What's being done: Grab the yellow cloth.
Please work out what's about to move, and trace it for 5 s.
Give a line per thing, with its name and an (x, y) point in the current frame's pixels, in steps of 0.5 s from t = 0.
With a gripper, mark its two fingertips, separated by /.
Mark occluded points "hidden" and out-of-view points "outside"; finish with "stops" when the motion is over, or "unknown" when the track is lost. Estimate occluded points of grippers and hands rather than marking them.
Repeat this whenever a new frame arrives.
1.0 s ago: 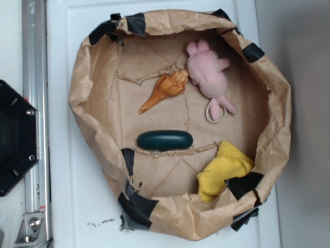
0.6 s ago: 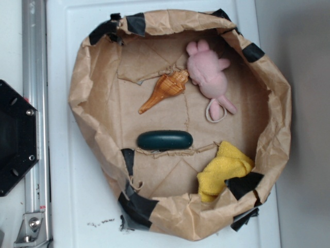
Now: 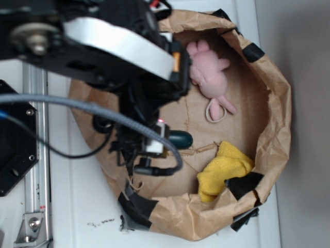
yellow cloth: (224, 171) (223, 172) (221, 177) (222, 181) (222, 177) (221, 174) (222, 176) (223, 177) (223, 185) (232, 179) (241, 173)
black robot gripper: (169, 58)/(161, 124) (203, 89)/(180, 143) (224, 133)/(193, 177) (231, 162)/(210, 184) (220, 147)/(210, 161) (217, 130)/(205, 150) (226, 136)/(208, 163) (236, 142)/(211, 176) (238, 163)/(212, 198) (236, 161)/(221, 183) (235, 159)/(230, 168)

